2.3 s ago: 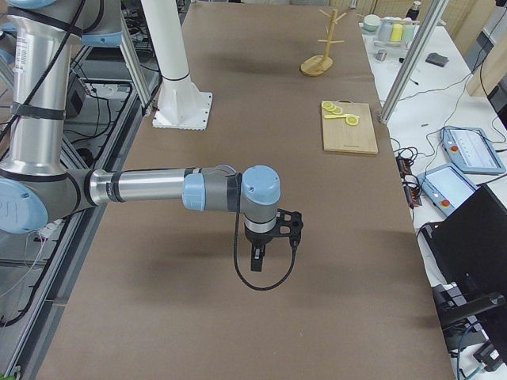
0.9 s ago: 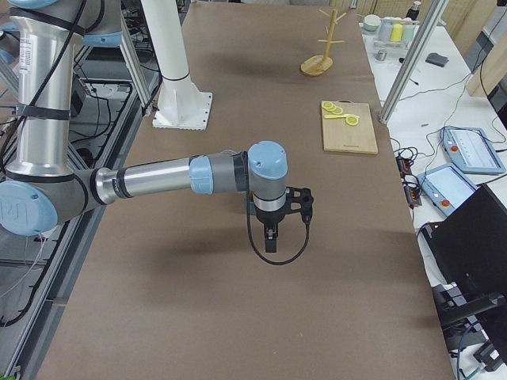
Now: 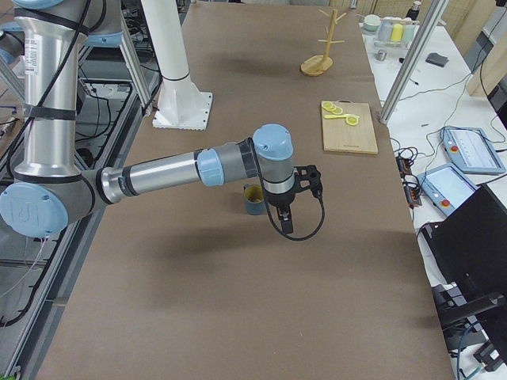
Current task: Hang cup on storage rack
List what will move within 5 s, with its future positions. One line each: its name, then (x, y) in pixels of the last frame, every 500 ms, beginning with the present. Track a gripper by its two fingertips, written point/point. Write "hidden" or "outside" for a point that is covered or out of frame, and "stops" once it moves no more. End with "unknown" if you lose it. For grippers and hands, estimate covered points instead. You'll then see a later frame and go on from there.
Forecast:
dark blue cup with yellow inside: (254, 199) (254, 199) (254, 199) (254, 199) (257, 197) (271, 187) (281, 171) (282, 144) (283, 119) (282, 105) (279, 105)
robot's right gripper: (282, 206)/(288, 231) (277, 192)/(284, 214) (263, 191)/(268, 211) (257, 196)/(261, 212) (257, 203)/(259, 209) (268, 201)/(268, 202) (283, 172)/(283, 173) (286, 144)/(286, 145) (276, 121)/(276, 121) (275, 106)/(275, 106) (268, 101)/(267, 102)

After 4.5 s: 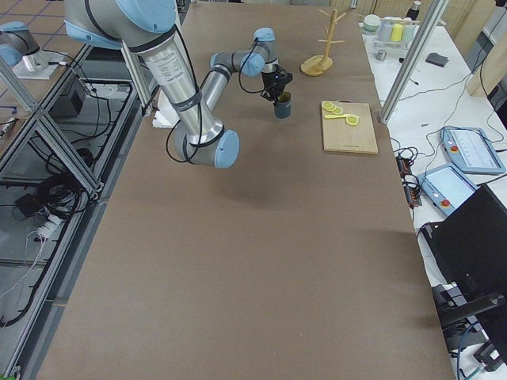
dark blue cup with yellow inside: (282, 105) (279, 105) (276, 104) (274, 104) stops
robot's left gripper: outside outside outside outside outside/(287, 2) (295, 21)/(288, 26) (294, 53)/(286, 58) (295, 78)/(288, 84) (292, 85)/(283, 91) (281, 93)/(272, 98) (280, 93)/(270, 98)
robot's right gripper: (276, 107)/(275, 107) (268, 102)/(268, 102) (270, 101)/(267, 103) (287, 96)/(279, 105) (303, 122)/(299, 136) (308, 159)/(308, 177) (305, 207)/(308, 231) (295, 230)/(296, 256) stops

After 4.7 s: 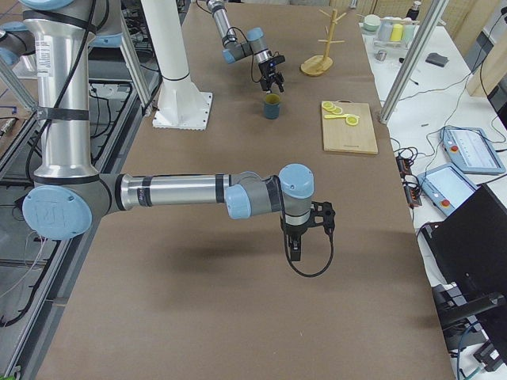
dark blue cup with yellow inside: (272, 106) (272, 106) (272, 106) (272, 106) (272, 106) (272, 106) (273, 102) (275, 96) (284, 83) (300, 63) (316, 42)
robot's left gripper: (280, 93)/(271, 98) (279, 93)/(269, 98) (274, 97)/(264, 101) (272, 100)/(264, 103) (274, 100)/(269, 102) (275, 100)/(272, 102) (275, 101)/(274, 101) (276, 98)/(275, 98) (288, 87)/(288, 87) (302, 69)/(303, 68) (307, 55)/(307, 54)

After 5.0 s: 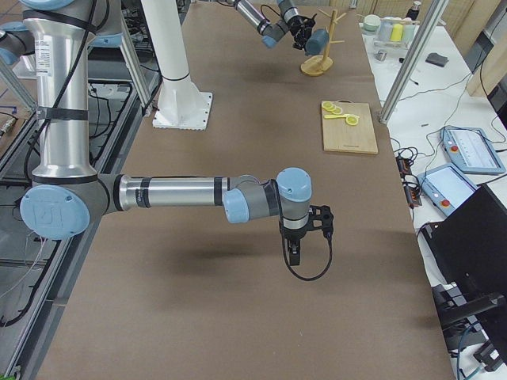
dark blue cup with yellow inside: (316, 42) (324, 35) (332, 27) (337, 23) (336, 24) (335, 26) stops
robot's left gripper: (306, 55)/(307, 54) (319, 41)/(320, 40) (326, 34)/(327, 34) (328, 35)/(329, 35) (328, 38)/(329, 37) (326, 38)/(326, 37) (320, 41)/(327, 32) (315, 41)/(325, 26) (308, 31)/(318, 14) (294, 34)/(298, 17) (293, 34)/(286, 29)

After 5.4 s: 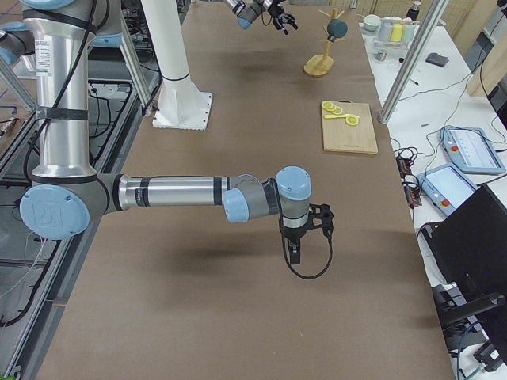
robot's left gripper: (295, 31)/(286, 35) (301, 8)/(293, 19) outside outside outside outside/(270, 6) (269, 1)/(270, 8) outside/(271, 5) stops

